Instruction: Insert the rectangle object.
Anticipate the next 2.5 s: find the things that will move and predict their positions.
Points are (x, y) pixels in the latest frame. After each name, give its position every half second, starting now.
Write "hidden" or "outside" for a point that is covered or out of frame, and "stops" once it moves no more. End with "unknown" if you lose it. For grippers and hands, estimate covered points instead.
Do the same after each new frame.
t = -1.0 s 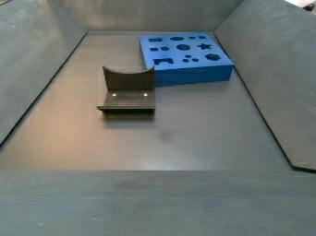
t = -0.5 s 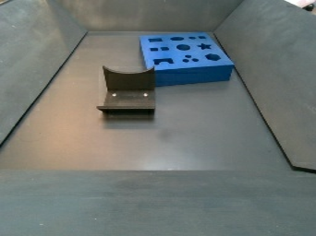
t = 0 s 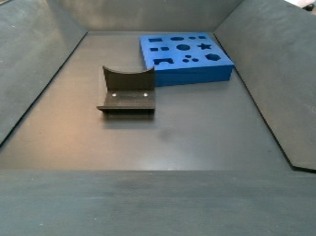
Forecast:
light blue rectangular block: hidden hidden (157, 1) (152, 9) (152, 18) (151, 23)

